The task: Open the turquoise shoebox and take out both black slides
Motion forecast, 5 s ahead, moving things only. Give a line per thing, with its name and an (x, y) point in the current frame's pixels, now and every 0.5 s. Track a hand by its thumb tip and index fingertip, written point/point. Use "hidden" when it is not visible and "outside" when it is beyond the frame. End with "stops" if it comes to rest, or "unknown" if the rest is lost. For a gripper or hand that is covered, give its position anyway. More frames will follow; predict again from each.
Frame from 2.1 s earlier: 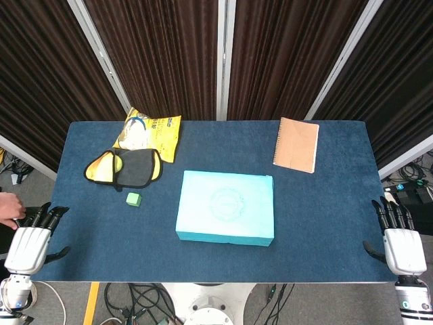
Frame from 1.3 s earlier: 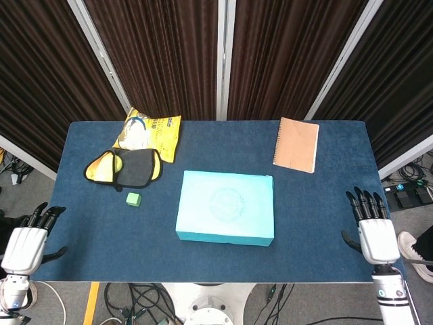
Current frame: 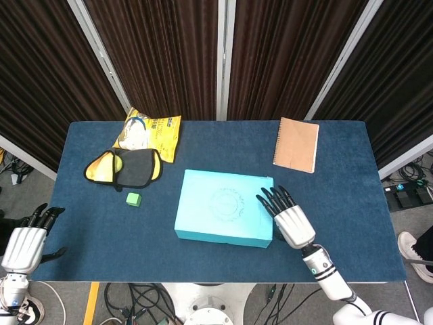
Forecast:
turquoise shoebox: (225, 208) (221, 207) (221, 207) (220, 207) (218, 206) (213, 204) (221, 193) (233, 177) (237, 171) (232, 173) (232, 173)
right robot hand: (273, 232)/(256, 196) (262, 240)/(243, 204) (274, 230)/(255, 197) (273, 219)/(254, 186) (262, 215)/(246, 187) (262, 212)/(249, 191) (268, 201)/(265, 189) (273, 179)/(287, 166) (273, 160)/(298, 130) (268, 170)/(283, 126) (247, 198)/(230, 162)

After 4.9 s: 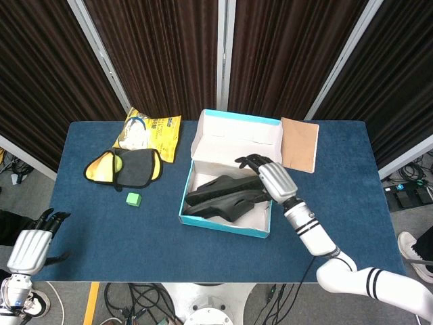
left robot hand: (69, 253)/(70, 214) (65, 253)/(66, 213) (60, 251)/(60, 210) (57, 248)/(56, 208) (56, 250)/(55, 209) (56, 252)/(55, 211) (56, 253)/(56, 212) (56, 254)/(58, 213) stops
right robot hand: (253, 198)/(235, 160) (221, 197)/(209, 170) (209, 198)/(199, 176) (205, 197)/(198, 179) (206, 196)/(199, 182) (207, 198)/(200, 186) (206, 199)/(196, 184) (206, 201)/(195, 188) (207, 202)/(196, 183) (206, 199)/(201, 190) (208, 196)/(202, 188)

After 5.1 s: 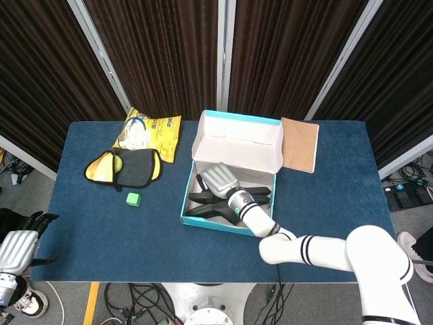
black slide: (228, 191) (221, 184) (238, 163) (309, 169) (338, 182) (328, 186) (322, 193) (318, 201) (312, 206) stops
left robot hand: (58, 257)/(59, 216) (59, 256)/(60, 215) (63, 255)/(63, 214) (67, 256)/(68, 215) (69, 258)/(72, 216) (69, 258)/(72, 217) (69, 258)/(71, 216) (69, 257)/(72, 216) (70, 256)/(72, 215) (68, 255)/(69, 214) (63, 256)/(66, 215)
right robot hand: (208, 196)/(202, 188) (206, 191)/(197, 180) (225, 176)/(213, 158) (291, 180)/(282, 159) (316, 189)/(309, 170) (307, 191)/(300, 175) (297, 196)/(292, 182) (286, 200)/(278, 181) (273, 203)/(258, 171) (245, 202)/(223, 174) (229, 206)/(208, 181)

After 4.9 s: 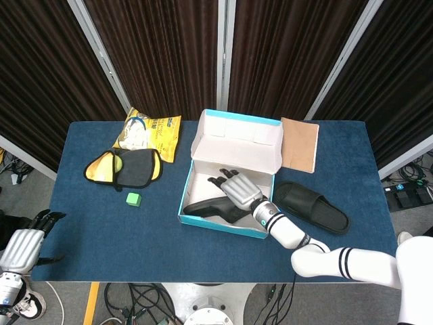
black slide: (226, 207) (225, 209) (227, 203) (236, 191) (268, 184) (311, 189) (312, 186) (309, 178) (308, 169) stops
left robot hand: (64, 256)/(66, 215) (63, 256)/(65, 215) (63, 256)/(65, 215) (66, 256)/(68, 214) (71, 256)/(74, 214) (76, 257)/(81, 216) (78, 257)/(83, 216) (80, 258)/(84, 217) (80, 257)/(84, 216) (76, 254)/(78, 213) (71, 246)/(71, 205)
right robot hand: (229, 206)/(208, 179) (227, 209)/(210, 189) (225, 208)/(217, 196) (238, 199)/(228, 183) (276, 193)/(267, 175) (319, 195)/(311, 181) (325, 194)/(318, 177) (325, 193)/(320, 154) (321, 190)/(327, 144) (330, 193)/(332, 144) (356, 231)/(362, 186)

